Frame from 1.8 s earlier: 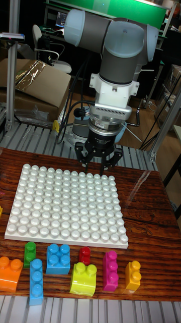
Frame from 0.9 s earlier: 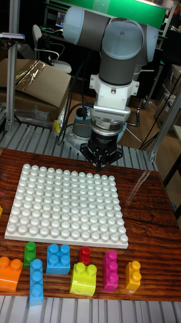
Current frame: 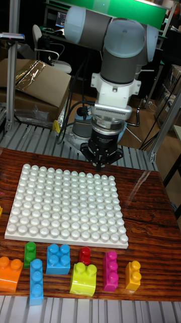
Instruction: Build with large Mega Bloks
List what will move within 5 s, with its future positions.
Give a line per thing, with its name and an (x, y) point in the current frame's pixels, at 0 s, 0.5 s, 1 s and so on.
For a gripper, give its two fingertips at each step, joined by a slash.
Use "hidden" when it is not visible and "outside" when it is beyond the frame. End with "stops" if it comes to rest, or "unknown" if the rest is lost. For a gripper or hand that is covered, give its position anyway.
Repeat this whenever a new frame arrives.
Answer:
black two-finger gripper: (97, 171)/(99, 171) (103, 173)/(105, 173) (105, 175)/(107, 175) (103, 175)/(105, 176) (100, 176)/(103, 177) (100, 177)/(102, 178) (102, 178)/(104, 179) (102, 179)/(104, 180) (97, 179)/(100, 180) (86, 179)/(89, 179) (71, 179)/(73, 179)

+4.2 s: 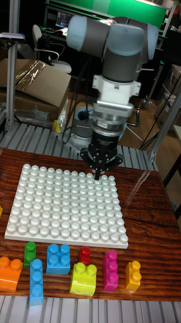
black two-finger gripper: (96, 180)/(98, 180) (80, 179)/(83, 179) (67, 178)/(70, 179) (55, 178)/(58, 178) (41, 177)/(44, 178) (27, 178)/(30, 178) (11, 179)/(14, 179) (7, 178)/(10, 179) (5, 179)/(8, 180) (1, 191)/(3, 191) (0, 202)/(0, 203)

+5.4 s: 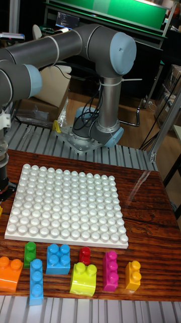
black two-finger gripper: (0, 209)/(0, 210) (0, 212)/(1, 213) (0, 210)/(6, 213) (0, 213)/(4, 215) (0, 217)/(3, 219) (0, 221)/(3, 223) (0, 224)/(1, 225) (0, 226)/(0, 227) (0, 226)/(0, 227) (0, 223)/(0, 225) (0, 217)/(1, 218)

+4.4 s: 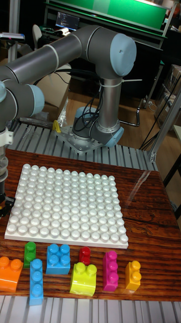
long yellow block: (0, 210) (0, 209) (0, 208) (1, 206) (5, 207) (10, 207) (13, 207) (14, 207) (15, 207) (15, 208) (15, 210)
black two-finger gripper: (0, 225)/(0, 226) (0, 218)/(1, 219) (0, 211)/(2, 213) (0, 206)/(4, 208) (2, 205)/(11, 207) (6, 205)/(17, 206) (9, 205)/(20, 207) (10, 205)/(21, 207) (10, 206)/(22, 207) (11, 207)/(22, 208) (10, 209)/(22, 210)

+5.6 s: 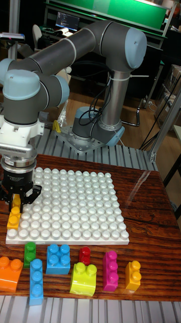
long yellow block: (15, 212) (17, 212) (19, 211) (19, 213) (18, 214) (18, 215) (18, 215) (18, 215) (19, 216) (20, 216) (20, 217)
black two-finger gripper: (10, 211)/(21, 213) (12, 211)/(23, 212) (14, 211)/(25, 212) (13, 212)/(25, 213) (13, 214)/(24, 214) (12, 215)/(24, 216) (12, 215)/(24, 216) (13, 215)/(24, 216) (13, 216)/(25, 216) (14, 216)/(25, 217) (13, 217)/(27, 217)

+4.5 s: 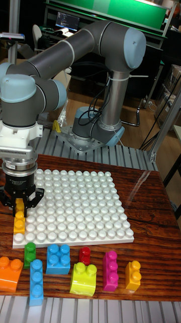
white studded baseplate: (70, 209) (70, 209) (69, 210) (70, 212) (71, 215) stops
green two-stud block: (30, 256) (30, 258) (30, 260) stops
blue three-stud block: (36, 283) (37, 285) (37, 288) stops
red two-stud block: (85, 257) (85, 257) (85, 257) (84, 259) (84, 262) stops
lime curved block: (83, 279) (83, 279) (83, 279) (84, 281) (84, 285) stops
black two-finger gripper: (14, 216)/(25, 217) (13, 217)/(27, 217) (11, 217)/(29, 217) (12, 216)/(28, 217) (14, 215)/(25, 216) (12, 214)/(26, 215) (11, 212)/(27, 213) (8, 210)/(24, 210) (5, 211)/(15, 212) (1, 214)/(4, 215) (0, 221)/(1, 222)

